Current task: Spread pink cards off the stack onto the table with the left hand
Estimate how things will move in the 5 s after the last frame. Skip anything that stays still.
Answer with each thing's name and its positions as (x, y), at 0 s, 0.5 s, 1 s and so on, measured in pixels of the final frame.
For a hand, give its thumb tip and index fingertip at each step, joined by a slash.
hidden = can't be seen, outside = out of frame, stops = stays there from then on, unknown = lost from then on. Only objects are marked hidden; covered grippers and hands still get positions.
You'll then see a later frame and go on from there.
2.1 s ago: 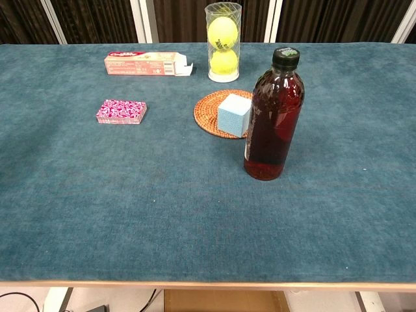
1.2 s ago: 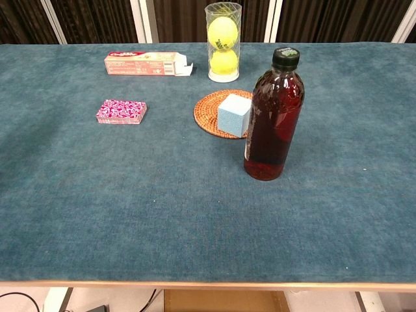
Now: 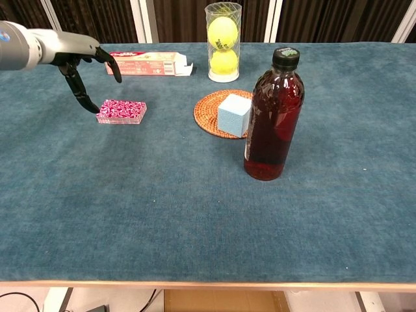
pink patterned card packet: (122, 110) (122, 110) (122, 110) (122, 110) (122, 110) (122, 109) (121, 105) (124, 102) (135, 111) (149, 127) (156, 137)
left robot hand: (98, 111)/(120, 81) (104, 119)/(122, 95) (113, 122)/(128, 101) (115, 121)/(129, 101) (116, 121)/(128, 101) (116, 120)/(127, 100) (115, 115)/(127, 95) (117, 113)/(130, 92) (126, 123)/(141, 101) (139, 140)/(157, 116) (146, 149)/(163, 125)

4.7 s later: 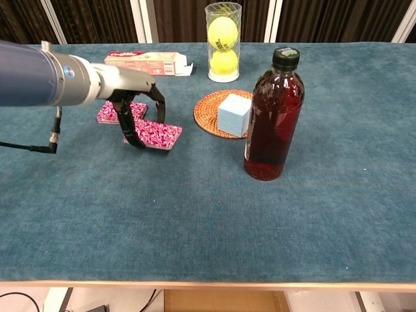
pink patterned card packet: (153, 134) (158, 138) stops
left robot hand: (144, 146)/(161, 123) (148, 151)/(164, 127) (147, 148)/(165, 125) (145, 141)/(163, 119) (123, 113)/(141, 85) (111, 112)/(127, 87) (117, 120)/(133, 96) (121, 123)/(136, 101) (120, 125)/(133, 102) stops

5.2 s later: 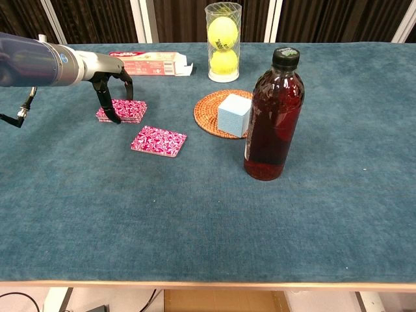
pink patterned card packet: (122, 110) (122, 110) (122, 108) (121, 105) (130, 98) (149, 85) (166, 88) (173, 96) stops
left robot hand: (119, 122)/(130, 100) (119, 122)/(130, 100) (119, 120)/(130, 99) (118, 116)/(130, 95) (127, 109)/(138, 89) (147, 96)/(158, 76) (164, 99)/(174, 79) (171, 106)/(181, 85) (173, 105)/(185, 80) (161, 90)/(180, 61) (118, 72)/(147, 35)

